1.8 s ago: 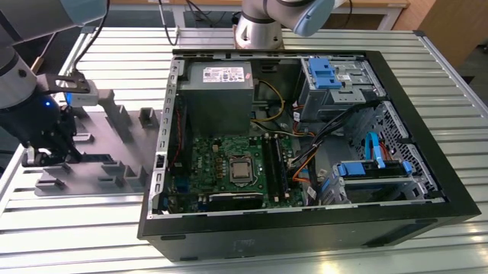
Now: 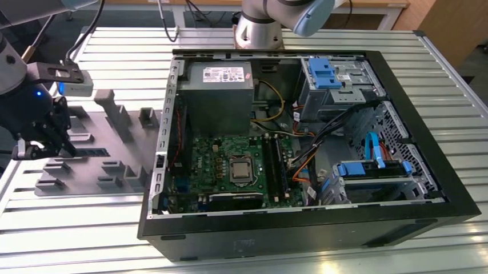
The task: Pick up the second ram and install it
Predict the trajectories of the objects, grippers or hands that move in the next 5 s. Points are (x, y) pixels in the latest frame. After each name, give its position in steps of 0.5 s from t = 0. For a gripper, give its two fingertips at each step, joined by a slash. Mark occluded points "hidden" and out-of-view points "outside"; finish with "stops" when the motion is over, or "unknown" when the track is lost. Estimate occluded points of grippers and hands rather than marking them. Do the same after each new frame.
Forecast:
blue RAM stick: (72, 153) (70, 151) (67, 149) (65, 147) (63, 145) (62, 143) (60, 141) (58, 139) (56, 137) (55, 136) (53, 134)
gripper: (70, 155)/(69, 157) (69, 154)/(68, 156) (67, 152)/(67, 154) (65, 149)/(64, 151) (62, 147)/(61, 149) (60, 145)/(59, 147) (59, 143)/(58, 145) (57, 141)/(56, 143) (55, 139)/(54, 141) (54, 138)/(53, 140) (52, 136)/(51, 138)

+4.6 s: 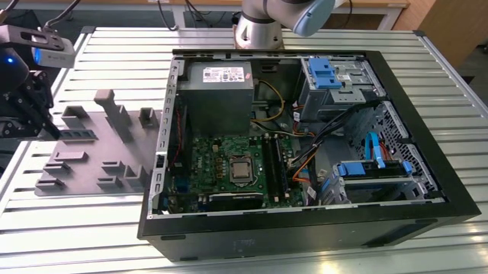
blue RAM stick: (54, 135) (53, 134) (51, 132) (50, 130) (48, 128) (46, 126) (45, 125) stops
gripper: (53, 137)/(52, 140) (52, 136)/(51, 138) (50, 134)/(49, 136) (48, 133)/(47, 135) (46, 130)/(45, 133) (45, 129)/(44, 131) stops

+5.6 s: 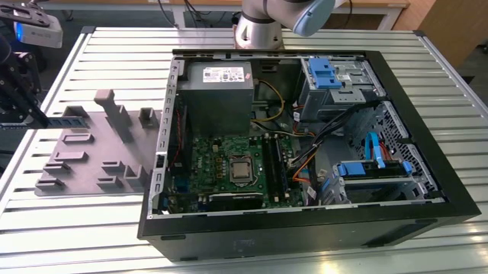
blue RAM stick: (43, 123) (42, 123) (42, 122) (41, 122) (40, 120) (37, 118) (34, 116) (31, 112) (26, 108) (21, 103) (18, 99)
gripper: (42, 126)/(40, 128) (41, 125)/(40, 127) (41, 125)/(40, 127) (41, 125)/(39, 127) (39, 123)/(38, 125) (37, 121)/(36, 123) (35, 119)/(34, 121) (31, 115)/(30, 117) (27, 111)/(26, 113) (22, 106)/(21, 109) (17, 101)/(15, 103)

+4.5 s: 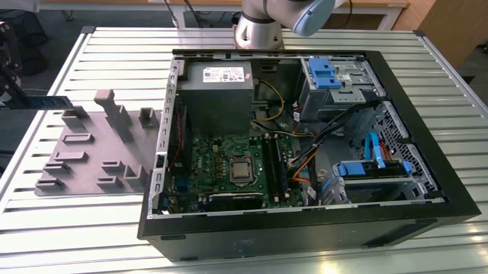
blue RAM stick: (21, 103) (18, 99) (14, 94) (10, 90) (8, 88) (11, 88) (17, 88) (24, 88) (31, 88) (39, 88) (50, 88)
gripper: (22, 106)/(21, 109) (17, 101)/(15, 103) (11, 95)/(10, 97) (8, 92)/(6, 94) (8, 92)/(6, 94) (11, 92)/(10, 94) (17, 91)/(16, 94) (24, 91)/(23, 94) (32, 91)/(30, 93) (39, 91)/(38, 93) (52, 91)/(51, 93)

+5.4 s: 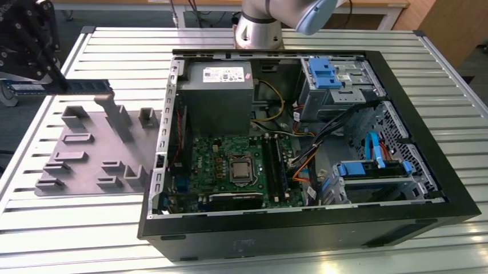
blue RAM stick: (58, 87) (72, 87) (85, 86) (99, 86) (115, 86) (130, 85) (146, 85) (161, 85) (175, 84) (187, 84) (198, 84)
gripper: (60, 91)/(59, 93) (73, 90)/(72, 93) (87, 90)/(86, 92) (101, 90)/(100, 92) (115, 90)/(114, 92) (131, 89)/(130, 91) (146, 89)/(146, 91) (160, 89)/(160, 91) (174, 89)/(174, 91) (185, 88)/(185, 91) (197, 88)/(196, 90)

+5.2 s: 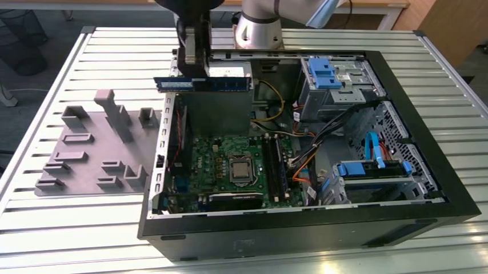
blue RAM stick: (202, 84) (218, 84) (233, 84) (249, 84) (261, 84) (268, 84) (274, 84) (281, 84) (285, 84) stops
gripper: (201, 88)/(201, 90) (214, 88)/(214, 90) (230, 88)/(230, 90) (245, 88)/(245, 90) (261, 87)/(261, 89) (275, 87)/(276, 89) (279, 87)/(279, 89) stops

